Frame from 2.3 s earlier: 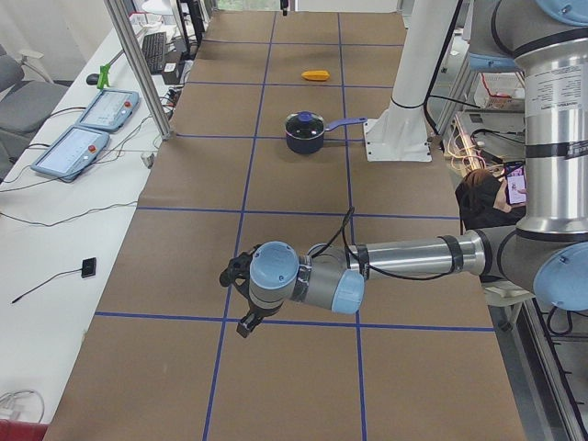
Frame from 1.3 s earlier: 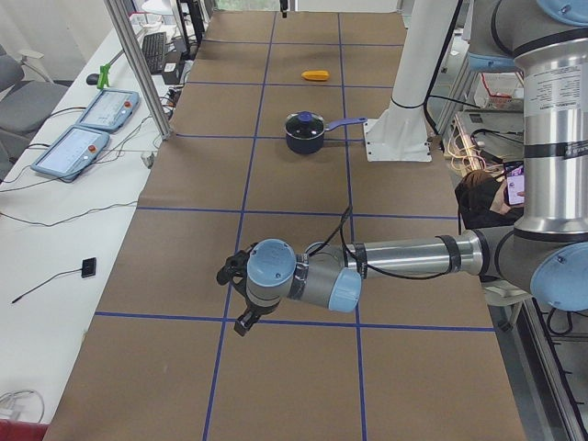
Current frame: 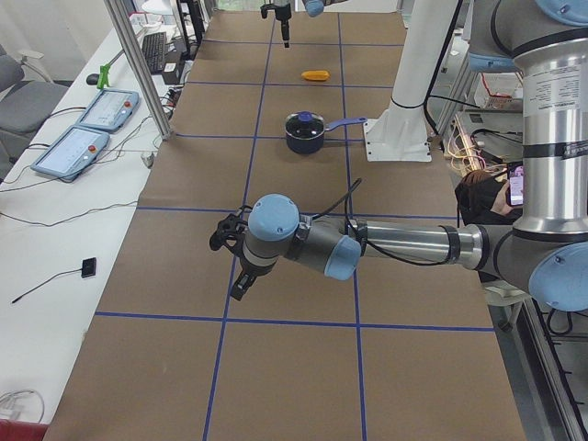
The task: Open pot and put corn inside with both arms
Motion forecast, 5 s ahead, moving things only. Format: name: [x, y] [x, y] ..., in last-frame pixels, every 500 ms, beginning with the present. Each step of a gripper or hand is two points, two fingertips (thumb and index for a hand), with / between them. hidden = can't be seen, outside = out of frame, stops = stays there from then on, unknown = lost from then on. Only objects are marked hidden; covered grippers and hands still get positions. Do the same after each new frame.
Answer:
robot's left gripper: [240, 292]/[260, 264] [243, 263]/[258, 235] [251, 226]/[263, 198] [257, 193]/[266, 167] [261, 172]/[268, 148] [264, 160]/[270, 137] [265, 158]/[270, 135] [265, 158]/[270, 136] [266, 159]/[272, 136] [267, 157]/[273, 135] [272, 147]/[276, 126]
robot's right gripper: [289, 49]/[289, 42] [294, 64]/[295, 55] [297, 70]/[299, 61] [299, 72]/[301, 63] [304, 73]/[305, 64] [306, 75]/[308, 66] [310, 78]/[311, 69] [312, 81]/[313, 73] [312, 82]/[313, 76] [312, 82]/[312, 78] [307, 77]/[307, 73]

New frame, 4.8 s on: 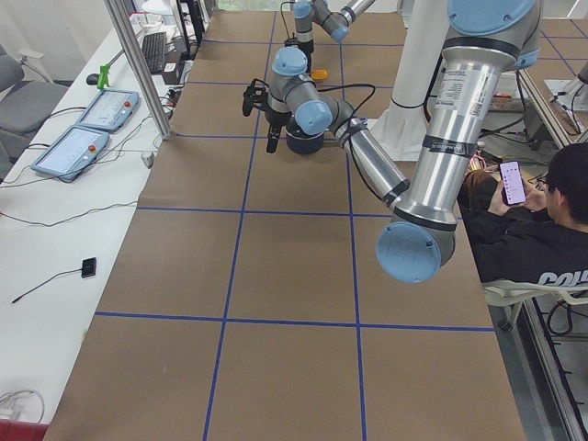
yellow corn cob: [313, 74] [304, 69] [295, 64] [286, 59] [283, 58] [282, 59] stops
human hand on the right: [525, 188]/[523, 179] [525, 188]/[524, 180] [525, 188]/[525, 180] [526, 188]/[526, 181] [525, 188]/[525, 182] [522, 192]/[524, 182] [518, 196]/[522, 181] [515, 198]/[521, 181] [520, 193]/[524, 179] [525, 187]/[527, 177] [523, 195]/[529, 187]
robot's left gripper: [270, 152]/[274, 130] [280, 137]/[284, 117] [298, 126]/[301, 108] [303, 120]/[306, 103] [306, 119]/[308, 103] [303, 122]/[305, 107] [303, 124]/[304, 110] [301, 126]/[303, 112] [301, 126]/[302, 115] [301, 126]/[302, 116] [302, 121]/[303, 111]
robot's right gripper: [310, 80]/[311, 76] [299, 72]/[300, 69] [288, 66]/[289, 63] [280, 64]/[282, 61] stops

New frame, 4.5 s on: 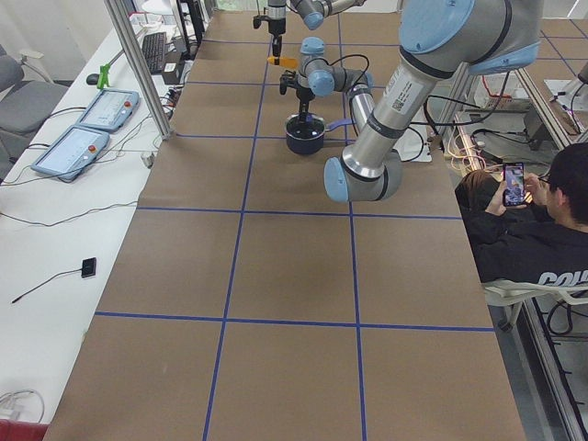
glass lid with blue knob: [304, 123] [304, 128] [304, 134] [298, 158] [289, 189] [286, 214] [290, 223] [293, 232] [290, 240] [286, 244] [285, 246]
yellow corn cob: [282, 62] [282, 63] [281, 65] [285, 74] [291, 86] [297, 99] [301, 110] [304, 122] [307, 135] stops
human hand on the left: [503, 186]/[503, 181] [508, 188]/[505, 181] [513, 190]/[506, 182] [516, 191]/[507, 182] [517, 192]/[507, 182] [519, 192]/[507, 182] outside outside outside outside outside
human hand on the right: [526, 186]/[527, 176] [523, 195]/[529, 188] [520, 204]/[531, 199] [519, 207]/[531, 202] [519, 208]/[532, 202] [519, 209]/[532, 202] outside outside outside outside outside
robot's left gripper: [301, 126]/[302, 116] [302, 121]/[303, 111] [301, 129]/[305, 118] [290, 155]/[295, 145] [280, 188]/[287, 177] [279, 215]/[288, 203] [284, 226]/[293, 213] [285, 231]/[294, 218] [283, 238]/[292, 225] [278, 243]/[287, 230] [278, 245]/[286, 232]
robot's right gripper: [278, 66]/[279, 64] [278, 67]/[279, 64] [276, 69]/[277, 66] [277, 77]/[279, 74] [282, 90]/[284, 87] [291, 106]/[293, 103] [296, 119]/[297, 115] [297, 124]/[298, 120] [291, 115]/[294, 107] [287, 108]/[290, 101] [286, 105]/[289, 99]

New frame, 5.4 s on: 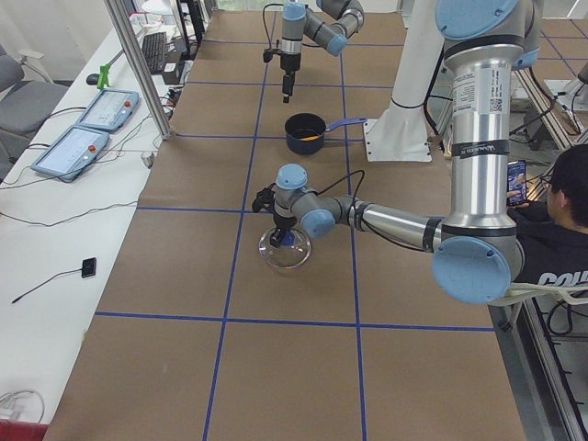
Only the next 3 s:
robot's left gripper: [277, 246]/[286, 233] [276, 247]/[286, 232] [270, 244]/[282, 224] [255, 255]/[270, 232] [249, 284]/[268, 260] [251, 310]/[270, 283] [252, 330]/[272, 301]
robot's right gripper: [286, 105]/[289, 98] [286, 104]/[289, 97] [281, 97]/[285, 91] [269, 79]/[271, 72] [262, 54]/[262, 47] [267, 31]/[265, 24] [278, 17]/[277, 11]

